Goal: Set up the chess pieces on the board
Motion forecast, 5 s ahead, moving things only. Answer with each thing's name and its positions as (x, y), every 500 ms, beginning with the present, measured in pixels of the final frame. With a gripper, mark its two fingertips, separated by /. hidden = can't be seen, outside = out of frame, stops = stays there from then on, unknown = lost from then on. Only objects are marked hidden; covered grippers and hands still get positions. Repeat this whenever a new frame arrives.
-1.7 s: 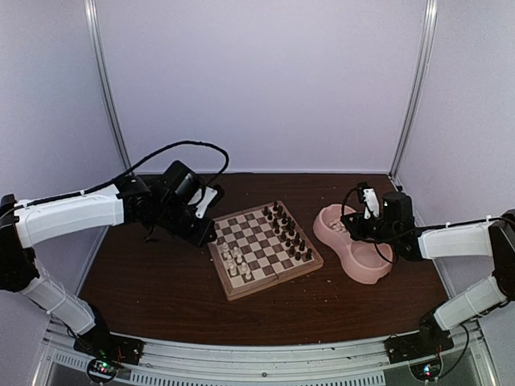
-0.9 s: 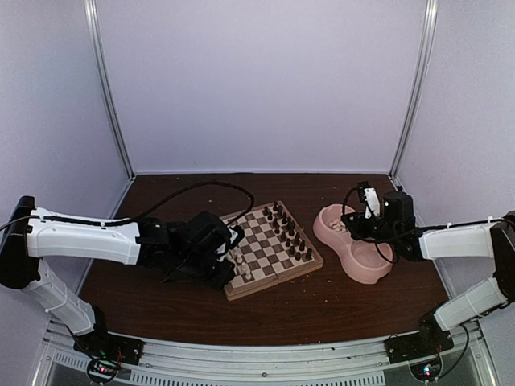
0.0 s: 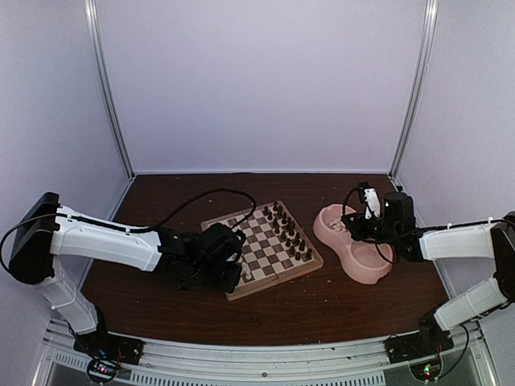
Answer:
white chess piece: (342, 223) (342, 223) (342, 223) (339, 218) (325, 216) (302, 229) (289, 237) (284, 240) (283, 240) (275, 237) (265, 234)
robot's left gripper: (234, 276)/(237, 277) (234, 277)/(238, 279) (231, 278)/(240, 282) (223, 273)/(234, 277) (214, 260)/(243, 269) (247, 234)/(271, 232) (269, 236)/(286, 229) (276, 238)/(290, 231) (277, 238)/(288, 233) (278, 241)/(288, 236) (280, 239)/(283, 237)
robot's right gripper: (343, 218)/(345, 218) (343, 218)/(345, 218) (343, 218)/(345, 218) (343, 217)/(345, 217) (326, 219)/(327, 218) (302, 232)/(303, 231) (290, 240)/(291, 238) (285, 246)/(286, 244) stops

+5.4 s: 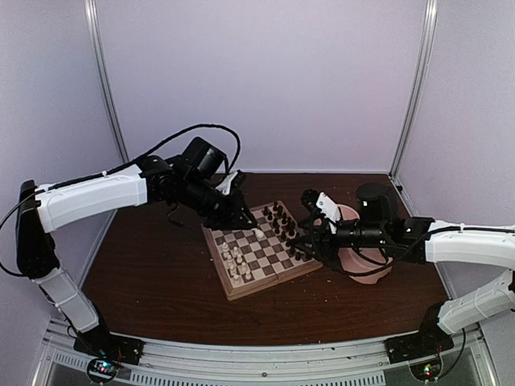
white chess piece: (257, 231) (219, 224) (205, 232) (208, 237) (216, 239) (220, 240) stops
robot's left gripper: (252, 227)/(255, 226) (206, 217)/(210, 216) (197, 228)/(201, 227) (204, 233)/(208, 233) (214, 233)/(217, 234) (217, 237)/(221, 237) stops
robot's right gripper: (290, 243)/(298, 226) (326, 225)/(353, 211) (340, 228)/(369, 218) (344, 240)/(372, 230) stops

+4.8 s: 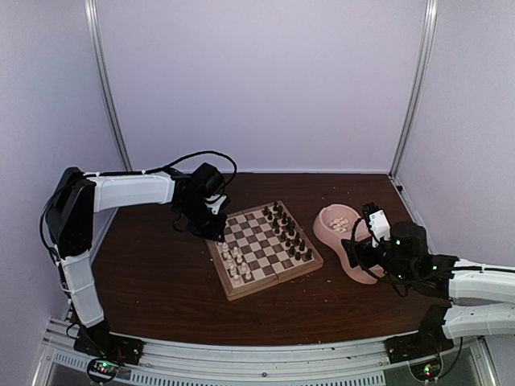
robot's left gripper: (218, 240)/(223, 241) (217, 238)/(221, 239) (216, 235)/(221, 236) (216, 235)/(220, 236) (216, 235)/(220, 236) (215, 235)/(221, 237) (215, 235)/(222, 237) (217, 236)/(222, 237) (217, 237)/(225, 238) (216, 221)/(226, 223) (185, 205)/(198, 208)
robot's right gripper: (343, 241)/(369, 230) (342, 241)/(369, 230) (342, 241)/(369, 230) (342, 241)/(369, 230) (342, 241)/(369, 230) (342, 241)/(369, 230) (342, 241)/(369, 230) (342, 241)/(369, 230) (342, 241)/(369, 230) (343, 241)/(370, 230) (350, 197)/(366, 199)

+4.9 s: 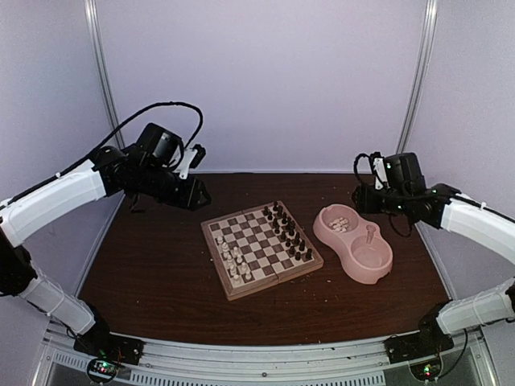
tall white chess piece: (340, 224) (340, 224) (340, 224) (341, 220) (344, 213) (341, 204) (333, 200) (338, 210) (339, 223) stops
robot's left gripper: (199, 200)/(210, 202) (166, 205)/(180, 208) (159, 218)/(174, 222) (163, 223)/(179, 228) (170, 223)/(186, 228) (184, 226)/(200, 229) (230, 218)/(243, 220) (267, 213)/(281, 216) (262, 211)/(276, 214) (260, 214)/(274, 218) (257, 217)/(271, 221)
robot's right gripper: (353, 197)/(373, 197) (349, 204)/(361, 209) (341, 211)/(350, 217) (340, 223)/(346, 227) (347, 207)/(349, 209) (344, 198)/(345, 199) (338, 184)/(339, 185) (348, 191)/(349, 192) (343, 213)/(344, 213) (338, 212)/(343, 213) (336, 208)/(346, 210)

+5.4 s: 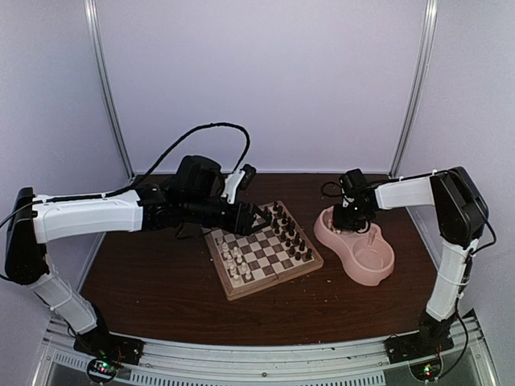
tall white chess piece: (338, 227) (340, 226) (341, 208) (329, 205) (317, 201) (304, 200) (304, 200) (307, 196) (311, 190) (311, 188) (319, 191)
small white chess piece: (335, 226) (341, 227) (344, 215) (331, 214) (318, 213) (307, 211) (307, 211) (308, 209) (311, 203) stops
robot's left gripper: (256, 219)/(270, 223) (253, 220)/(268, 224) (253, 220)/(268, 225) (269, 218)/(281, 221) (293, 221)/(304, 221) (300, 222)/(309, 222) (302, 222)/(310, 221) (296, 229)/(304, 229) (301, 214)/(307, 214) (307, 207)/(312, 207) (305, 216)/(307, 216)
robot's right gripper: (335, 224)/(344, 225) (336, 221)/(341, 222) (343, 201)/(346, 202) (336, 191)/(339, 194) (319, 200)/(321, 202) (303, 199)/(304, 201) (303, 200)/(304, 203) (307, 194)/(307, 197) (312, 187)/(312, 190) (312, 185)/(312, 188) (318, 185)/(318, 187)

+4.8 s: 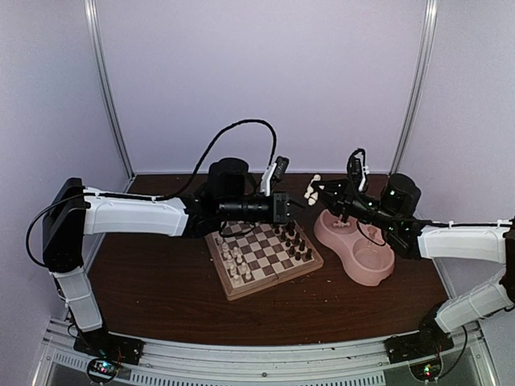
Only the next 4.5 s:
tall white chess piece: (311, 187) (327, 195) (343, 204) (350, 208) stops
small white chess piece: (312, 199) hidden hidden hidden hidden (208, 220) (210, 231) stops
robot's left gripper: (308, 210)/(310, 210) (288, 236)/(290, 237) (264, 250)/(267, 251) (245, 245)/(247, 247) (215, 218)/(218, 219) (206, 223)/(208, 224) (206, 231)/(210, 232) (206, 231)/(216, 231) (192, 215)/(204, 217) (203, 218)/(214, 220)
robot's right gripper: (312, 185)/(312, 188) (337, 179)/(338, 181) (349, 200)/(352, 200) (346, 216)/(349, 216) stops

